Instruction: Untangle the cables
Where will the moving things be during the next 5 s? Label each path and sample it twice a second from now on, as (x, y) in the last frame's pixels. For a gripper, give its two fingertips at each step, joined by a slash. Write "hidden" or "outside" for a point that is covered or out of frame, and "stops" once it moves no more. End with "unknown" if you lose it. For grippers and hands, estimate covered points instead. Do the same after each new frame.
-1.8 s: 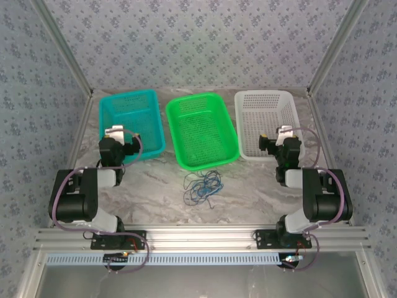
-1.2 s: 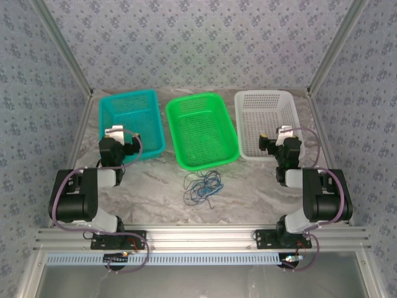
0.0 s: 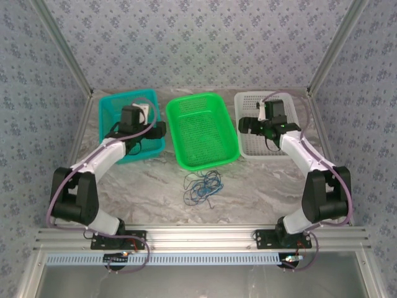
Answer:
white basket: (268, 125) (268, 125) (274, 124) (277, 123) stops
robot's left gripper: (142, 126)/(162, 126) (156, 131)/(176, 135) (162, 132)/(182, 137) (166, 139)/(186, 142) (163, 136)/(185, 139) (162, 131)/(184, 135) (191, 156)/(204, 168) (203, 176)/(214, 187) (206, 175)/(216, 183) (208, 174)/(209, 175) (208, 154)/(211, 156)
robot's right gripper: (243, 124)/(262, 126) (237, 132)/(254, 135) (242, 126)/(252, 127) (242, 127)/(250, 128) (233, 123)/(249, 123) (220, 135)/(234, 131) (231, 151)/(248, 148) (240, 147)/(259, 146) (242, 148)/(261, 147) (242, 149)/(261, 149) (229, 159)/(247, 155)

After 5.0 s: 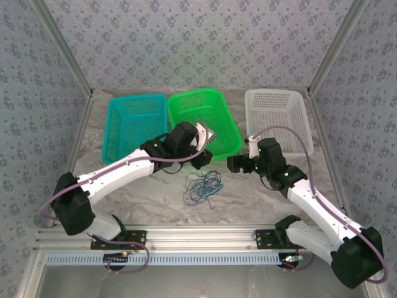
thin purple cable: (202, 186) (202, 186) (202, 186) (204, 181) (206, 176) (209, 166) (213, 155) (216, 146) (221, 135) (226, 124) (242, 110)
thin purple cable: (201, 187) (201, 187) (201, 187) (203, 186) (206, 184) (209, 183) (212, 182) (214, 181) (215, 181) (216, 180) (223, 176)
blue cable bundle: (205, 189) (205, 189) (205, 189) (207, 187) (209, 186) (212, 185) (215, 184) (217, 184) (218, 184) (219, 184) (226, 181)
robot's left gripper: (208, 154)/(211, 156) (189, 155)/(208, 165) (162, 142)/(184, 148) (158, 142)/(180, 147) (161, 142)/(183, 148) (172, 138)/(191, 148) (197, 145)/(212, 160) (212, 145)/(225, 161) (220, 148)/(232, 160) (222, 155)/(233, 165) (223, 157)/(233, 164)
robot's right gripper: (229, 159)/(247, 155) (215, 169)/(229, 168) (202, 179)/(214, 179) (194, 177)/(204, 177) (200, 159)/(200, 159) (208, 139)/(208, 139) (212, 125)/(212, 125) (215, 117)/(215, 117) (221, 98)/(221, 98) (228, 76)/(229, 76) (250, 57)/(251, 56)

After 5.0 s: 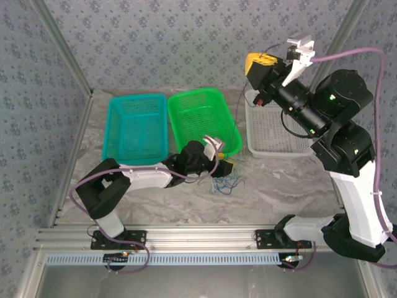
green basket: (204, 125) (204, 125) (207, 128) (211, 131) (212, 135) (212, 136) (212, 136) (214, 128) (215, 123) stops
thin purple cable: (242, 110) (257, 101) (268, 95) (279, 90) (277, 98) (277, 100) (278, 101) (279, 106) (281, 108) (287, 104) (286, 106)
blue cable bundle: (226, 181) (226, 181) (226, 186) stops
robot's left gripper: (224, 157)/(233, 164) (224, 157)/(233, 164) (218, 170)/(228, 176) (215, 168)/(225, 174) (213, 161)/(224, 169) (191, 168)/(206, 172) (188, 180)/(204, 178) (191, 167)/(207, 162) (190, 154)/(206, 149) (184, 153)/(201, 150) (181, 156)/(199, 154)
robot's right gripper: (249, 57)/(250, 57) (275, 40)/(276, 40) (302, 25)/(303, 25) (305, 20)/(306, 20) (294, 43)/(295, 43) (302, 48)/(302, 48) (299, 50)/(299, 50) (297, 54)/(298, 54) (298, 60)/(299, 60) (308, 48)/(309, 48) (304, 51)/(305, 51)

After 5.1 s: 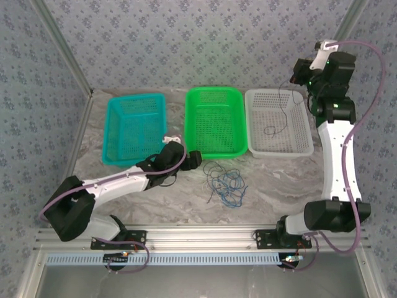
thin purple cable: (285, 107) (272, 122) (273, 128) (271, 123) stops
thin purple cable: (221, 178) (221, 178) (221, 178) (221, 178) (221, 178) (221, 178) (221, 177) (219, 176) (217, 172) (218, 166) (215, 181)
robot's left gripper: (180, 157)/(198, 155) (178, 159)/(196, 156) (178, 159)/(196, 158) (189, 167)/(204, 170) (200, 174)/(213, 177) (206, 173)/(209, 173) (212, 165)/(213, 165) (212, 166)/(213, 166) (209, 154)/(210, 155) (207, 133)/(208, 134) (204, 120)/(205, 122)
robot's right gripper: (300, 61)/(300, 61) (274, 99)/(286, 103) (260, 114)/(275, 118) (232, 167)/(243, 166) (229, 169)/(241, 169) (233, 169)/(245, 170) (224, 173)/(241, 171) (221, 170)/(239, 170) (224, 175)/(241, 176) (233, 180)/(250, 183) (236, 185)/(253, 188)

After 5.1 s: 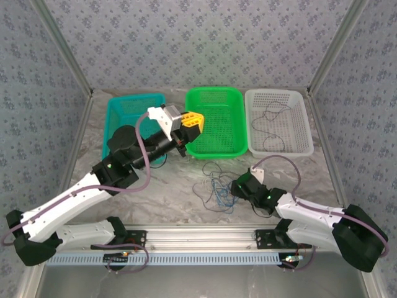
thin purple cable: (215, 186) (215, 186) (215, 186) (215, 186) (215, 186) (215, 186) (218, 175) (222, 160) (227, 144) (231, 131) (241, 118)
robot's left gripper: (202, 117)/(203, 118) (200, 124)/(205, 129) (178, 157)/(187, 157) (146, 152)/(166, 146) (131, 159)/(149, 150) (131, 160)/(150, 151) (136, 158)/(154, 150) (172, 146)/(189, 150) (207, 143)/(222, 157) (229, 150)/(240, 167) (245, 163)/(251, 171)
robot's right gripper: (237, 185)/(253, 188) (240, 184)/(257, 187) (233, 179)/(248, 178) (195, 196)/(205, 186) (192, 200)/(199, 193) (196, 199)/(200, 194) (195, 169)/(196, 169) (217, 121)/(217, 121) (225, 103)/(225, 102) (232, 85)/(233, 84) (256, 57)/(257, 56)

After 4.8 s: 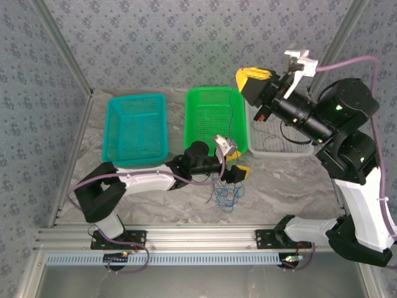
thin purple cable: (233, 124) (254, 108) (263, 103) (269, 101) (281, 97) (294, 93) (341, 106) (308, 89) (306, 68) (319, 52) (315, 61)
robot's left gripper: (240, 156)/(249, 170) (249, 167)/(250, 168) (247, 166)/(249, 168) (253, 175)/(257, 180) (242, 177)/(250, 185) (239, 175)/(247, 182) (227, 179)/(231, 182) (226, 178)/(234, 184) (225, 175)/(234, 181) stops
robot's right gripper: (240, 73)/(240, 73) (279, 38)/(280, 38) (291, 34)/(291, 34) (295, 31)/(296, 31) (313, 24)/(314, 24) (349, 9)/(350, 9) outside (350, 15)/(351, 14) (331, 9)/(332, 9) outside (337, 17)/(337, 17)

